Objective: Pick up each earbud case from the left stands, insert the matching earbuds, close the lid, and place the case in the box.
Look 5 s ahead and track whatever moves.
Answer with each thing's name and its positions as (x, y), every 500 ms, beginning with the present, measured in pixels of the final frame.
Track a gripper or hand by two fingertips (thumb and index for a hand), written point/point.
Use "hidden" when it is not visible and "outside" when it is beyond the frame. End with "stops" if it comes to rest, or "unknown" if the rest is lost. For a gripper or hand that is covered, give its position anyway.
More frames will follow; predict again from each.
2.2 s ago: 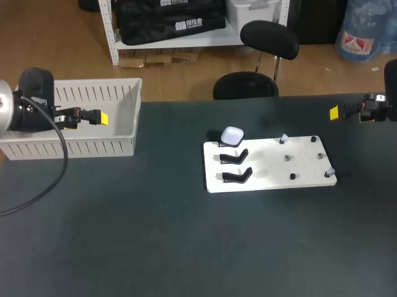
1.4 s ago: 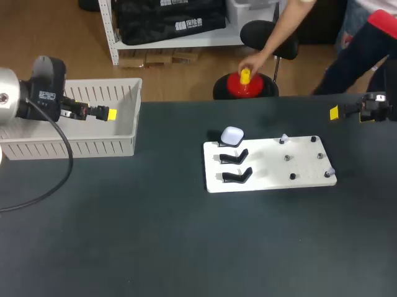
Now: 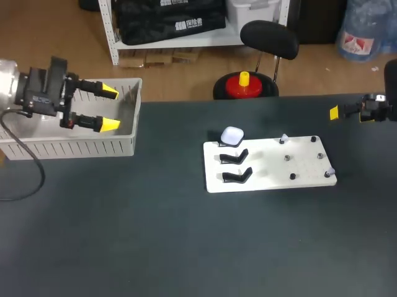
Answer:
robot's left gripper: (121, 97)/(122, 124) (163, 104)/(164, 131) (192, 110)/(195, 134) (198, 115)/(201, 139) (209, 119)/(212, 141) (221, 123)/(222, 144) (226, 124)/(228, 145) (230, 129)/(231, 146) (233, 131)/(234, 147) (235, 133)/(235, 147) (234, 135)/(235, 145)

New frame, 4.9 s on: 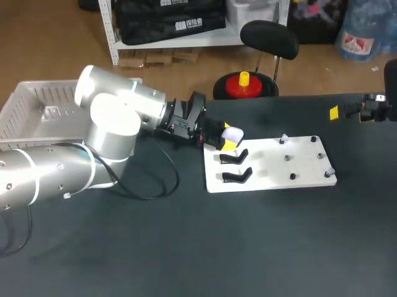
lavender earbud case: (233, 135) (233, 135) (231, 130) (231, 122) (240, 116) (248, 111) (249, 109) (248, 108) (247, 107) (235, 102) (230, 101)
yellow hard hat: hidden (277, 14) (276, 19) (276, 21) (276, 21) (275, 21) (274, 24) (273, 27) (271, 31) (269, 32) (260, 49)
human hand: outside (284, 30)/(280, 33) (275, 37)/(272, 42) (274, 40)/(272, 46) outside outside outside outside (275, 9)/(263, 2) (272, 15)/(254, 10) (259, 28)/(245, 22)
robot's left gripper: (235, 135)/(235, 146) (234, 138)/(234, 143) (233, 133)/(233, 139) (230, 122)/(230, 128) (243, 116)/(243, 123) (252, 112)/(252, 119) (255, 113)/(254, 120) (255, 114)/(254, 121) (249, 111)/(249, 118) (238, 105)/(238, 112) (233, 105)/(234, 111)
robot's right gripper: (334, 117)/(361, 119) (334, 117)/(361, 119) (334, 117)/(361, 119) (332, 119)/(359, 120) (292, 119)/(319, 118) (267, 121)/(293, 119) (259, 119)/(283, 117) (260, 117)/(285, 117) (262, 114)/(286, 113) (282, 114)/(308, 111) (300, 125)/(329, 118)

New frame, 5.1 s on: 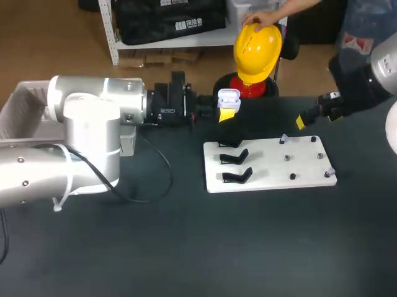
lavender earbud case: (229, 101) (231, 103) (235, 108) stops
yellow hard hat: (258, 53) (251, 67) (252, 75) stops
human hand: (256, 31)/(243, 25) (260, 47)/(247, 37) (269, 57)/(253, 46) outside outside outside outside outside outside outside outside
robot's left gripper: (233, 105)/(234, 111) (235, 108)/(236, 115) (241, 111)/(242, 118) stops
robot's right gripper: (303, 127)/(332, 120) (314, 129)/(345, 122) (319, 133)/(352, 125) (321, 137)/(355, 127) (326, 148)/(360, 134) (329, 170)/(361, 154) (318, 183)/(350, 167) (321, 180)/(342, 170) (326, 179)/(342, 173) (328, 177)/(342, 172) (329, 177)/(339, 173)

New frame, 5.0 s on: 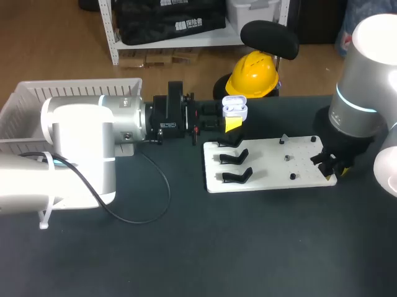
lavender earbud: hidden hidden hidden hidden (326, 120) (314, 118) (305, 114) (287, 104) (266, 95) (249, 93) (241, 98)
robot's right gripper: (329, 177)/(339, 173) (331, 176)/(337, 174) (329, 164)/(335, 162) (324, 136)/(331, 134) (323, 127)/(330, 125) (311, 119)/(319, 120) (303, 117)/(310, 119) (288, 111)/(296, 114) (261, 92)/(269, 95) (244, 96)/(251, 98) (239, 102)/(247, 104)

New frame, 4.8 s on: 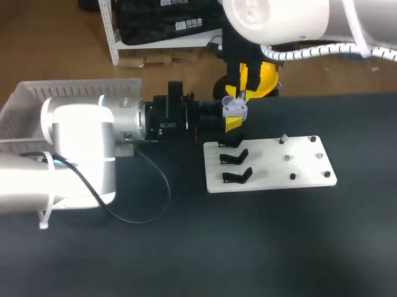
lavender earbud: (242, 97) (240, 101) (240, 103) (240, 104) (240, 106) stops
robot's right gripper: (241, 99)/(248, 101) (240, 103)/(247, 105) (240, 104)/(247, 106) (239, 106)/(246, 108) (240, 111)/(247, 112) (232, 107)/(250, 111) (224, 99)/(266, 102) (233, 109)/(278, 110) (234, 111)/(279, 111) (266, 101)/(311, 99) (284, 117)/(324, 123)

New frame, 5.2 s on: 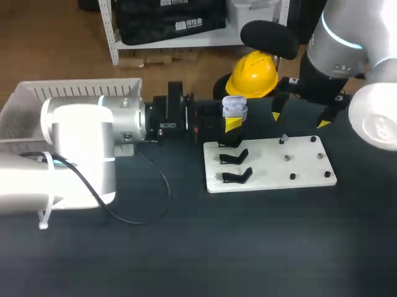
robot's right gripper: (280, 119)/(318, 126) (278, 128)/(312, 138) (277, 133)/(308, 145) (281, 137)/(296, 143) (278, 139)/(293, 144) (280, 140)/(292, 144) (281, 140)/(291, 144) (282, 141)/(288, 144) (284, 138)/(290, 141) (291, 142)/(297, 142) (282, 145)/(288, 144)

